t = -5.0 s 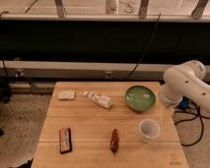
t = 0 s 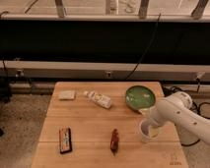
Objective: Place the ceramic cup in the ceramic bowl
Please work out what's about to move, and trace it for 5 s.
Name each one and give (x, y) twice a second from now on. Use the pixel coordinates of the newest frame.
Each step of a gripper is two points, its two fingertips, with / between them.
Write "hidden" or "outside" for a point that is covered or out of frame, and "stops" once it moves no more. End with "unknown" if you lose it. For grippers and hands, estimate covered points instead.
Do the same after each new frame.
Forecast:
translucent white cup: (149, 131) (149, 131) (150, 132) (151, 133) (151, 133) (152, 134) (153, 134) (157, 134) (163, 133) (167, 132) (168, 128)
robot's right gripper: (147, 135)/(137, 112) (147, 136)/(138, 112) (148, 137)/(138, 113) (148, 137)/(139, 114) (149, 138)/(140, 114) (150, 138)/(141, 114) (145, 133)/(140, 121) (146, 127)/(145, 125) (153, 124)/(152, 123) (158, 123)/(157, 122) (158, 119)/(157, 117)

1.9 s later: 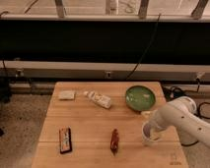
translucent white cup: (151, 133) (152, 134) (153, 134) (156, 134) (161, 133) (167, 133) (168, 129) (169, 125) (168, 121) (168, 118) (166, 116)
robot's right gripper: (149, 138)/(140, 114) (150, 138)/(141, 114) (146, 134)/(140, 120) (145, 128)/(144, 126) (152, 124)/(151, 123) (158, 124)/(157, 122) (157, 119)/(156, 117) (158, 116)/(157, 114) (159, 113)/(158, 112) (159, 110)/(158, 109) (157, 108)/(156, 106)

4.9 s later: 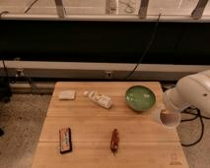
translucent white cup: (167, 116) (163, 113) (160, 111) (156, 108) (155, 106) (153, 105) (151, 104) stops
robot's right gripper: (157, 108)/(156, 107) (154, 105)/(153, 104) (150, 103)/(149, 101) (147, 100)/(146, 99) (146, 99)/(145, 97) (144, 97)/(143, 96) (143, 97)/(142, 95) stops

